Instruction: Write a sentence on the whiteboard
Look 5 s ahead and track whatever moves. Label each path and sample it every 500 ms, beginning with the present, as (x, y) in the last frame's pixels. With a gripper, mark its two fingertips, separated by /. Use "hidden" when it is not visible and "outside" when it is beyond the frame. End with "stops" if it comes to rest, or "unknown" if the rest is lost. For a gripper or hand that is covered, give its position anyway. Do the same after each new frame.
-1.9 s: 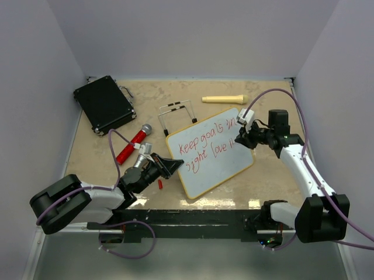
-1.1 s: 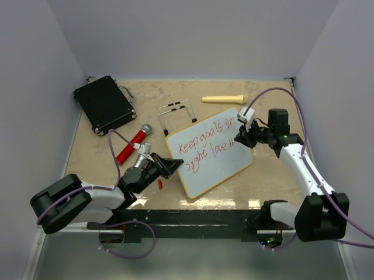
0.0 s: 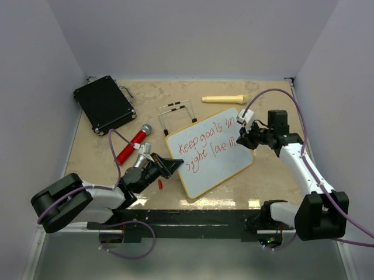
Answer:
red-ink marker pen: (244, 141) (246, 136) (251, 134) (250, 135) (249, 136) (247, 137) (247, 140) (248, 138) stops
robot's right gripper: (237, 141)/(238, 139) (238, 134)/(239, 132) (245, 132)/(246, 130) (244, 134)/(245, 133) (242, 135)/(244, 133) (240, 135)/(241, 134) (240, 140)/(241, 138) (241, 137)/(243, 135) (241, 134)/(243, 132) (242, 137)/(243, 135) (242, 137)/(243, 135)

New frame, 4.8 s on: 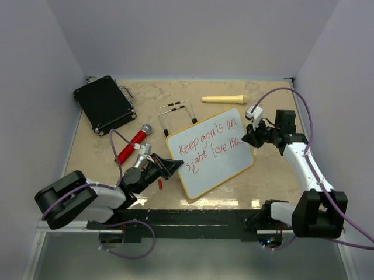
red-ink marker pen: (250, 138) (249, 137) (249, 136) (248, 135) (248, 136) (245, 137) (242, 138) (246, 136) (249, 134) stops
robot's right gripper: (243, 138)/(244, 137) (240, 135)/(242, 133) (241, 134)/(242, 132) (242, 134)/(243, 132) (242, 135)/(243, 134) (238, 136)/(239, 135) (234, 137)/(235, 136) (236, 135)/(237, 134) (241, 131)/(242, 129) (246, 132)/(247, 131) (245, 133)/(246, 132)

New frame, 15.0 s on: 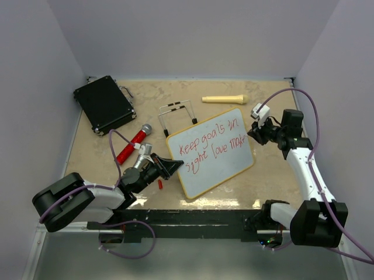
yellow-framed whiteboard: (210, 152) (210, 152) (210, 152) (210, 152) (210, 151) (207, 146) (204, 140) (202, 133) (194, 120) (186, 107) (178, 94)
red-ink marker pen: (255, 134) (256, 133) (256, 134) (256, 135) (255, 136) (253, 141) (249, 145) (246, 150) (245, 151) stops
robot's left gripper: (182, 161)/(183, 161) (182, 161)/(183, 161) (183, 161)/(183, 161) (182, 161)/(183, 161) (182, 161)/(183, 161) (182, 160)/(182, 160) (180, 159)/(180, 160) (175, 140)/(175, 141) (169, 123)/(170, 124) (154, 109)/(154, 109) (153, 97)/(154, 97)
robot's right gripper: (249, 132)/(251, 131) (250, 132)/(251, 131) (249, 131)/(251, 130) (248, 135)/(249, 133) (249, 136)/(251, 134) (246, 139)/(248, 137) (247, 133)/(248, 130) (240, 149)/(241, 147) (240, 154)/(240, 151) stops

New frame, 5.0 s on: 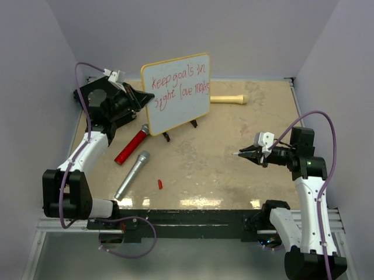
yellow-framed whiteboard: (177, 93) (170, 92) (167, 93) (166, 94) (168, 97) (170, 98) (172, 100) (173, 100) (174, 101) (172, 100) (168, 101)
robot's left gripper: (153, 94)/(153, 94) (146, 96)/(146, 96) (140, 100)/(140, 100) (139, 104)/(140, 104) (141, 109)/(141, 109) (147, 118)/(147, 118) (145, 111)/(145, 111) (144, 105)/(144, 105) (144, 111)/(145, 111) (141, 110)/(143, 111) (134, 110)/(140, 112)

